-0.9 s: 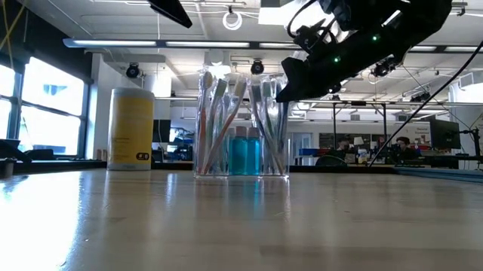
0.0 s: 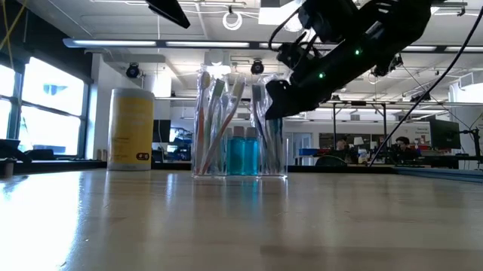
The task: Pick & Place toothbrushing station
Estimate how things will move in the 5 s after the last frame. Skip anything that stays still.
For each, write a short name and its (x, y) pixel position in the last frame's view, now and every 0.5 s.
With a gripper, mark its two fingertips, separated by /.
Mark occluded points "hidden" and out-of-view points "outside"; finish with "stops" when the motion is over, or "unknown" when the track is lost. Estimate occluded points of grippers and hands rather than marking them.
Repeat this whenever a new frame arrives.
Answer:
robot's left gripper: (189, 27)/(184, 20) (181, 34)/(174, 28) (132, 38)/(122, 36) (117, 27)/(116, 26) (117, 62)/(117, 62) (94, 54)/(94, 54) (105, 48)/(105, 48) (109, 61)/(109, 61) stops
robot's right gripper: (266, 118)/(272, 117) (278, 77)/(288, 74) (331, 61)/(331, 61) (342, 61)/(342, 61) (353, 76)/(353, 76) (362, 78)/(362, 78) (362, 76)/(362, 76) (360, 80)/(360, 80) (361, 83)/(361, 83) (376, 91)/(376, 91) (379, 81)/(379, 81)

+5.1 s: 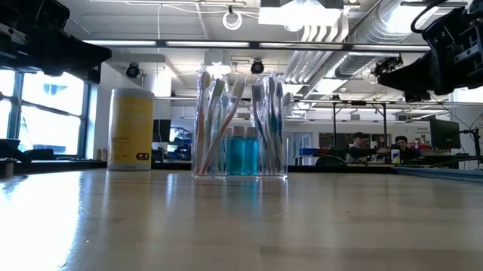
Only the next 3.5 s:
robot's left gripper: (108, 62)/(108, 62) (108, 62)/(108, 62) (108, 62)/(108, 62) (108, 62)/(108, 62) (109, 46)/(109, 46) (107, 54)/(107, 54) (105, 63)/(105, 63) (105, 64)/(105, 64)

